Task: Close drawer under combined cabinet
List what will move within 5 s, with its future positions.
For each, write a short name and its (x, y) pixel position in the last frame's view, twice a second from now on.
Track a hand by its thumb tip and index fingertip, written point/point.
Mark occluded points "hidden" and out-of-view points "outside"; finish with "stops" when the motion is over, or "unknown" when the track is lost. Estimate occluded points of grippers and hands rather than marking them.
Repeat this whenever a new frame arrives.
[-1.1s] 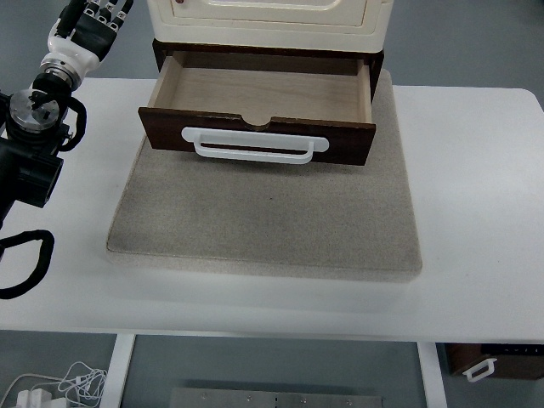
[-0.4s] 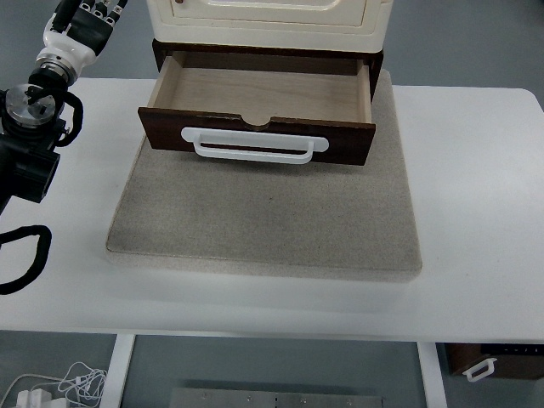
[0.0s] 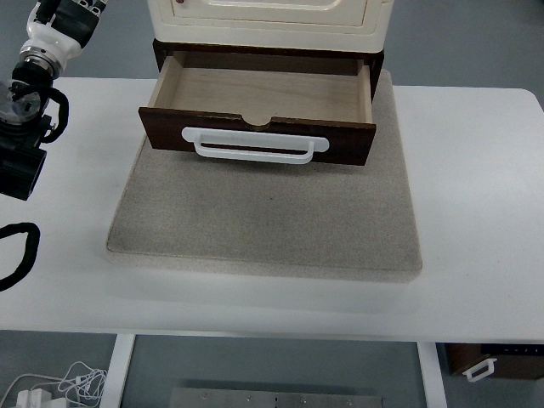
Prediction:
black and white five-fingered robot hand: outside outside outside outside outside outside outside (291, 251)/(353, 188) (257, 263)/(311, 211) (245, 238)/(292, 189) (240, 219)/(282, 171)

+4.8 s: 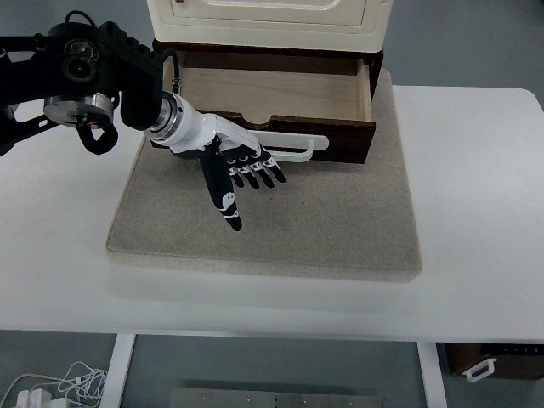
dark wooden drawer with white handle: (260, 109) (263, 104) (265, 100) (266, 94) (267, 91) (268, 88) stops
black and white five-fingered robot hand: (238, 229)/(283, 181) (242, 206)/(280, 158) (250, 186)/(282, 136) (259, 169)/(286, 117) (257, 157)/(281, 107) (250, 149)/(271, 101) (251, 140)/(272, 94) (299, 118)/(340, 59) outside outside outside

